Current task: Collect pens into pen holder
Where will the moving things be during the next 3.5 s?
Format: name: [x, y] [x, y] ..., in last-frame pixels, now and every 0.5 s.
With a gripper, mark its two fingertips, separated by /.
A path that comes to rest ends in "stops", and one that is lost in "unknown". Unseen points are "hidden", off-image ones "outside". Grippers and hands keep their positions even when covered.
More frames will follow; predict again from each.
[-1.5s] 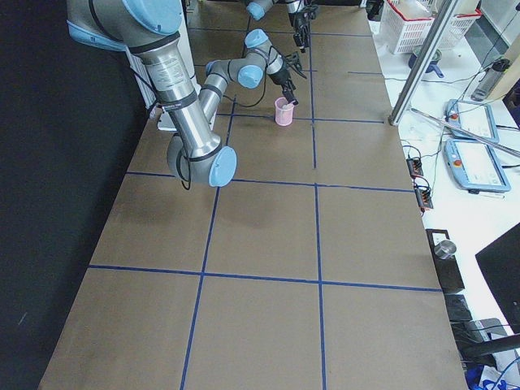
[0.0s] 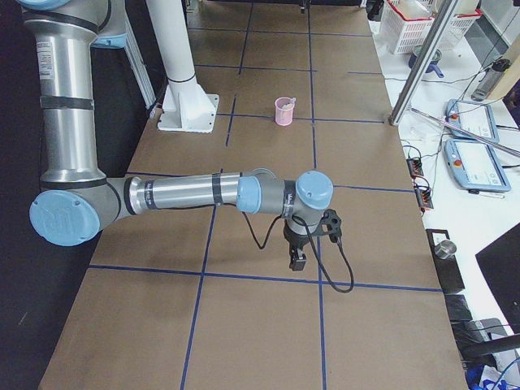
robot's left gripper: [306, 10]/[301, 15] [298, 2]/[294, 6] [291, 1]/[289, 6] outside/[291, 1] outside stops
robot's right gripper: [288, 238]/[292, 265] [277, 269]/[281, 299] [277, 272]/[280, 303] [278, 269]/[281, 300] [277, 270]/[280, 301] [276, 268]/[278, 298] [279, 263]/[281, 293] [281, 259]/[283, 289]

